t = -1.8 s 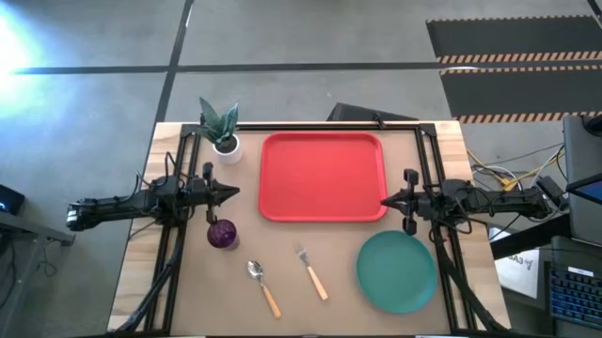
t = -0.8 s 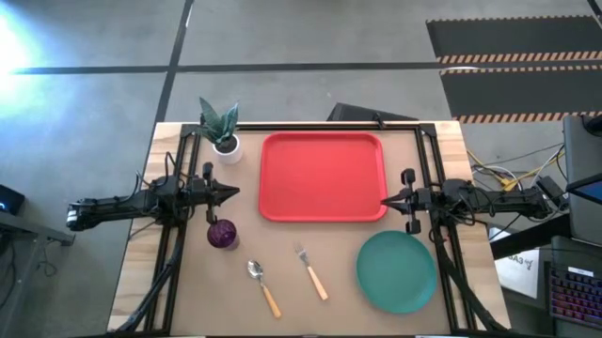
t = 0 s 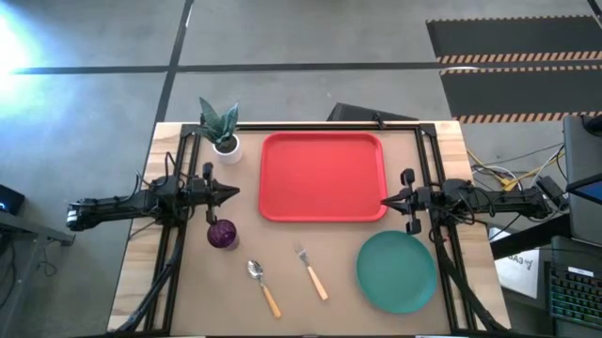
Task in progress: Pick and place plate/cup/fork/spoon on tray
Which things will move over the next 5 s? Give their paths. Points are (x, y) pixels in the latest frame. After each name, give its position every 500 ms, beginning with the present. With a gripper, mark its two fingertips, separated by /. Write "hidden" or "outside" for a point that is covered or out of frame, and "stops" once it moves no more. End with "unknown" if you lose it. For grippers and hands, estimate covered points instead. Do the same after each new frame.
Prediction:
purple cup: (223, 235) (223, 235) (223, 235) (223, 235) (223, 235) (228, 233) (242, 219) (272, 164) (285, 119) (283, 136) (283, 142)
robot's left gripper: (240, 190)/(240, 190) (239, 189)/(239, 189) (238, 188)/(238, 188) (229, 182)/(231, 192) (220, 208)/(225, 217) (220, 213)/(224, 223) (236, 219)/(236, 219) (259, 145)/(259, 145) (279, 101)/(279, 101) (277, 127)/(277, 127) (280, 134)/(280, 134)

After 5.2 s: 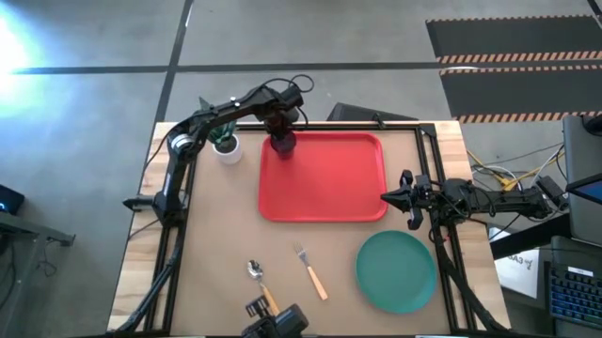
robot's left gripper: (280, 134)/(280, 134) (279, 141)/(279, 141) (279, 140)/(280, 142) (271, 128)/(273, 131) (233, 111)/(236, 116) (207, 117)/(210, 122) (211, 120)/(214, 124) (209, 121)/(212, 125) (211, 124)/(214, 129) stops
robot's right gripper: (381, 198)/(381, 198) (381, 198)/(381, 198) (381, 198)/(381, 198) (381, 198)/(381, 198) (381, 189)/(381, 189) (388, 188)/(388, 186) (401, 191)/(403, 188) (387, 228)/(390, 224) (409, 246)/(413, 241) stops

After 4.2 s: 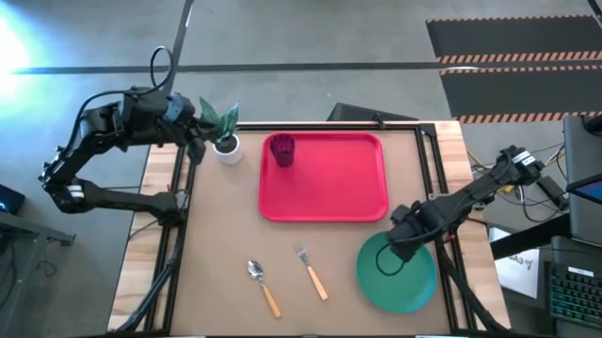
green plate: (396, 271) (395, 272) (394, 272) (385, 267) (364, 254) (343, 241) (329, 210) (335, 169) (333, 168) (327, 176) (319, 185)
robot's right gripper: (410, 244)/(413, 239) (405, 244)/(409, 240) (405, 245)/(408, 241) (400, 248)/(403, 244) (401, 247)/(401, 247) (370, 232)/(370, 232) (353, 183)/(353, 183) (362, 142)/(362, 142) (363, 151)/(363, 151) (355, 162)/(355, 162) (344, 173)/(344, 173)

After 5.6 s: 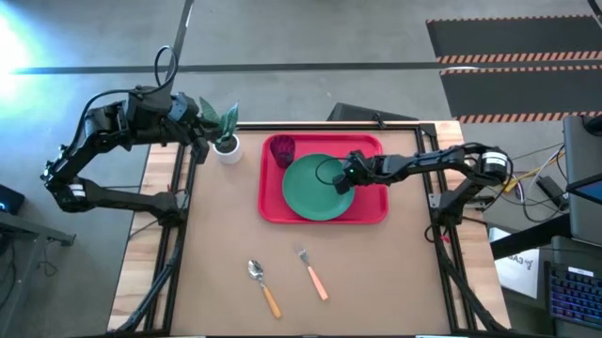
robot's left gripper: (216, 124)/(219, 129) (216, 124)/(219, 129) (216, 124)/(219, 129) (217, 124)/(219, 129) (216, 126)/(219, 130) (214, 130)/(216, 135) (212, 133)/(214, 138) (208, 134)/(211, 138) (201, 133)/(203, 138) stops
robot's right gripper: (344, 175)/(344, 175) (343, 170)/(345, 169) (339, 172)/(341, 170) (343, 196)/(345, 193) (337, 248)/(338, 245) (321, 267)/(323, 264) (319, 278)/(321, 275) (301, 278)/(302, 275) (301, 284)/(305, 273) (302, 285)/(308, 275) (309, 284)/(315, 273)

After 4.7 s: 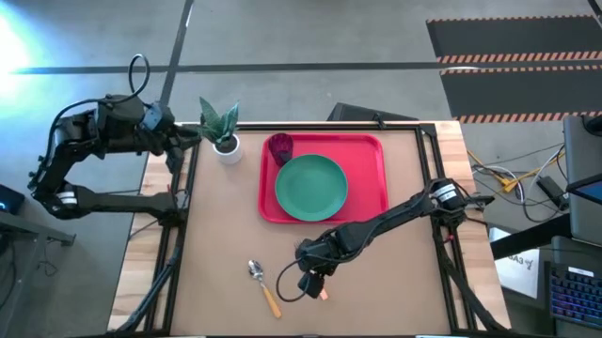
robot's left gripper: (197, 133)/(199, 138) (198, 136)/(201, 141) (202, 140)/(204, 144) (199, 140)/(201, 145) (195, 140)/(197, 145) (196, 141)/(198, 146) (194, 141)/(196, 146) (194, 142)/(196, 147) (191, 143)/(193, 148) stops
robot's right gripper: (308, 284)/(314, 273) (308, 283)/(314, 272) (300, 273)/(308, 267) (307, 285)/(317, 278) (308, 287)/(318, 279) (306, 281)/(315, 273) (306, 284)/(315, 276) (306, 284)/(316, 277) (308, 285)/(318, 278) (313, 284)/(320, 279) (321, 282)/(322, 282)

